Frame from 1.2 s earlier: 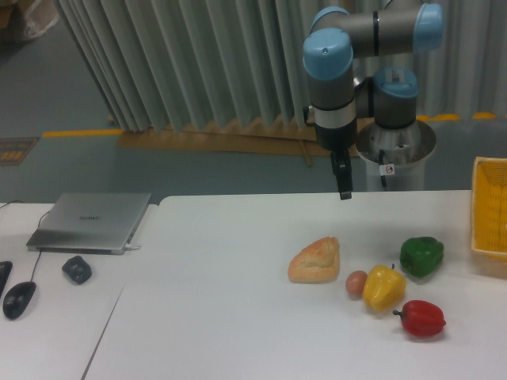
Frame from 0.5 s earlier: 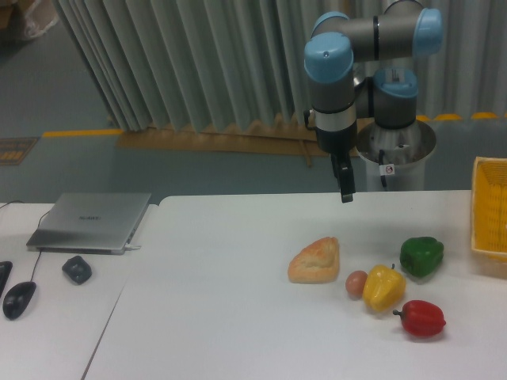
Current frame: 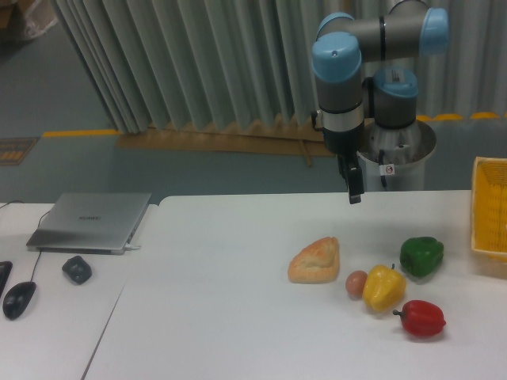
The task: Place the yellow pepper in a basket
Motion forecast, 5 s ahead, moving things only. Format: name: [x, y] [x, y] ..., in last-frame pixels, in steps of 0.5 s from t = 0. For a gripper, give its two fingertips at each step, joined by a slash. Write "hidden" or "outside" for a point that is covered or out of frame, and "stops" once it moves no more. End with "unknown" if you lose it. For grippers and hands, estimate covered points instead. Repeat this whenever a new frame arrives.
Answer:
gripper: [355, 201]/[346, 173] [357, 202]/[347, 175] [370, 214]/[358, 187] [395, 225]/[369, 204] [398, 242]/[360, 230] [400, 263]/[362, 251] [407, 284]/[369, 270] [406, 289]/[370, 273] [404, 289]/[369, 272] [402, 285]/[367, 269] [397, 287]/[363, 270]

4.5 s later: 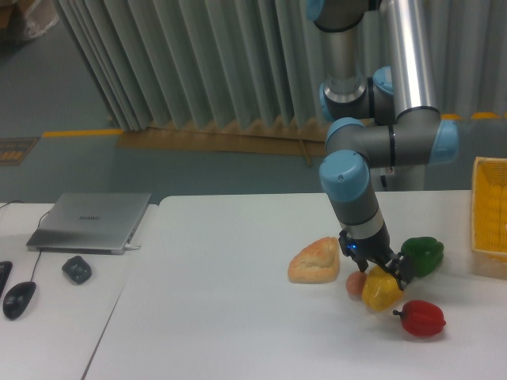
yellow pepper: [383, 288] [383, 288] [383, 288] [383, 288] [379, 273] [400, 254] [430, 241] [478, 223] hidden hidden hidden
brown egg: [357, 284] [357, 284] [351, 287] [344, 291] [338, 297] [335, 295] [330, 291] [322, 291] [329, 290] [335, 289] [336, 289]
gripper: [402, 285]/[367, 269] [397, 287]/[363, 270] [397, 291]/[369, 277] [394, 290]/[372, 278] [391, 274]/[368, 262] [415, 256]/[395, 240] [446, 245]/[427, 227] [494, 231]/[478, 211] outside outside outside

